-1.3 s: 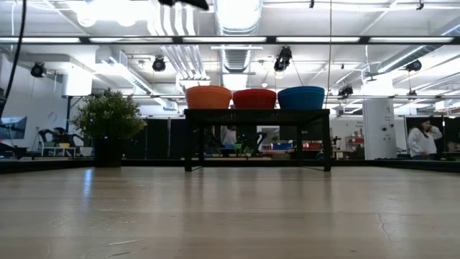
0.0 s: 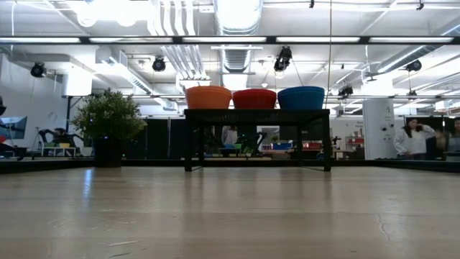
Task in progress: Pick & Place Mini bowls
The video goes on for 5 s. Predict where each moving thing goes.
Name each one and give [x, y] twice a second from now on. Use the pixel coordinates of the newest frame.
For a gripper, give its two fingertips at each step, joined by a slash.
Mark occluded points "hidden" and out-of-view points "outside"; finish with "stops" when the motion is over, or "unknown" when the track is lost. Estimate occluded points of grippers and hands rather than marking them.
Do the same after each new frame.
robot's left gripper: outside outside outside outside outside [111, 6]/[111, 6] [113, 23]/[113, 23] [112, 29]/[112, 29] [113, 45]/[113, 45] stops
robot's right gripper: outside outside outside outside outside outside [395, 12]/[395, 12] [400, 21]/[400, 21] [399, 24]/[399, 24] stops

